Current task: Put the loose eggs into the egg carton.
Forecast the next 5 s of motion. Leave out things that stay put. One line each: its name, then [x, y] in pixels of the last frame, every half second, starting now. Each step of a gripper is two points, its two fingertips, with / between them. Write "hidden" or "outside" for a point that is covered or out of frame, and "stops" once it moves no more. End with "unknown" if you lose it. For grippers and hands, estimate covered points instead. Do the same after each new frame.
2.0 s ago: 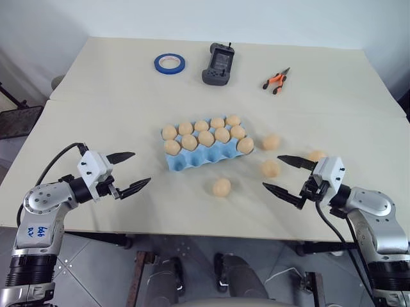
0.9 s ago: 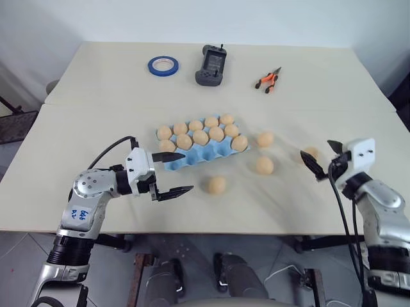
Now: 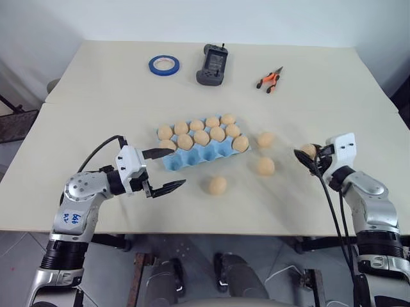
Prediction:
brown egg: [309, 152] [225, 134] [227, 147] [232, 148] [229, 146] stops
brown egg: [266, 167] [270, 169] [268, 168] [272, 169] [270, 165] [272, 167] [244, 149] [221, 138] [216, 146] [212, 152] [212, 152]
left gripper: [175, 150]/[186, 180] [147, 148]/[165, 173] [150, 146]/[168, 171] [161, 153]/[176, 178] [168, 151]/[181, 177] [178, 155]/[188, 185] [162, 156]/[176, 182] [158, 156]/[173, 180] [165, 151]/[180, 177] [174, 148]/[188, 174] [173, 146]/[187, 172]
right gripper: [311, 145]/[294, 150] [228, 125]/[215, 139] [231, 130]/[215, 149] [306, 152]/[283, 170] [304, 168]/[282, 185] [277, 157]/[259, 173] [250, 143]/[233, 156] [244, 133]/[227, 145] [279, 139]/[257, 152] [309, 150]/[283, 162] [293, 142]/[269, 152]

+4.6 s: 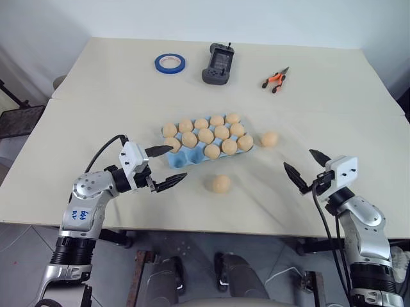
brown egg: [269, 139] [269, 139] [263, 138] [221, 134] [195, 146] [194, 154] [193, 155] [193, 154] [198, 153] [195, 153] [194, 154]
brown egg: [221, 184] [221, 184] [220, 184] [217, 184] [219, 185] [220, 186] [220, 185] [220, 184] [224, 186] [218, 183] [197, 170]
left gripper: [174, 147]/[188, 173] [173, 146]/[187, 172] [168, 145]/[184, 171] [141, 151]/[161, 172] [137, 152]/[158, 172] [143, 150]/[164, 171] [157, 157]/[172, 182] [168, 162]/[179, 190] [154, 168]/[166, 195] [151, 166]/[165, 193] [142, 166]/[159, 190]
right gripper: [309, 150]/[284, 162] [290, 140]/[267, 150] [269, 132]/[247, 140] [227, 127]/[207, 140] [211, 132]/[195, 151] [234, 132]/[219, 158] [306, 148]/[284, 170] [286, 160]/[272, 186] [226, 168]/[223, 196] [213, 173]/[211, 192] [206, 156]/[200, 179]

